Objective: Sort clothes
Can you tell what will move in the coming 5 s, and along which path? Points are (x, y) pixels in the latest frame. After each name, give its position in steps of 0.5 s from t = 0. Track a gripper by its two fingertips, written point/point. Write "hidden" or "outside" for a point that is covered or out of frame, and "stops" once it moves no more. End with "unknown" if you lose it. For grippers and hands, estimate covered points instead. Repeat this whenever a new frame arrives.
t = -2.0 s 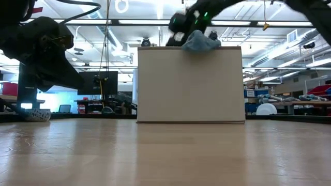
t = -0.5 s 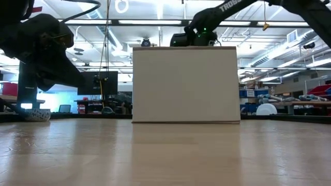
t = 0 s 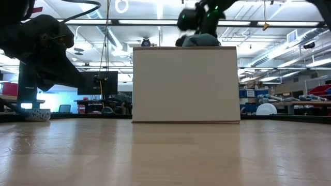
robot's left gripper: (85, 86)/(85, 82) (85, 86)/(85, 82) (84, 87)/(85, 82) (84, 87)/(85, 83) (84, 87)/(85, 83) (85, 86)/(86, 82) (85, 86)/(86, 82) (85, 86)/(86, 81) (87, 86)/(87, 83) (108, 72)/(107, 71) (105, 57)/(104, 55)
robot's right gripper: (192, 76)/(197, 78) (188, 54)/(193, 56) (177, 41)/(181, 46) (174, 22)/(177, 29) (188, 35)/(192, 40) (179, 62)/(183, 65) (183, 94)/(187, 95) (181, 52)/(185, 55) (207, 18)/(210, 24) (239, 24)/(239, 29) (242, 33)/(242, 39)

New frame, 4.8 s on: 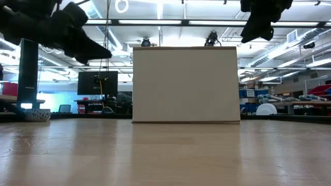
robot's left gripper: (112, 57)/(111, 55) (98, 60)/(96, 57) (87, 39)/(83, 35) (85, 44)/(80, 40) (84, 48)/(79, 43) stops
robot's right gripper: (243, 36)/(243, 42) (248, 19)/(247, 26) (257, 9)/(254, 17) (256, 33)/(254, 39) (258, 35)/(254, 40) (254, 47)/(250, 53) (258, 75)/(254, 81) (268, 91)/(262, 93) stops

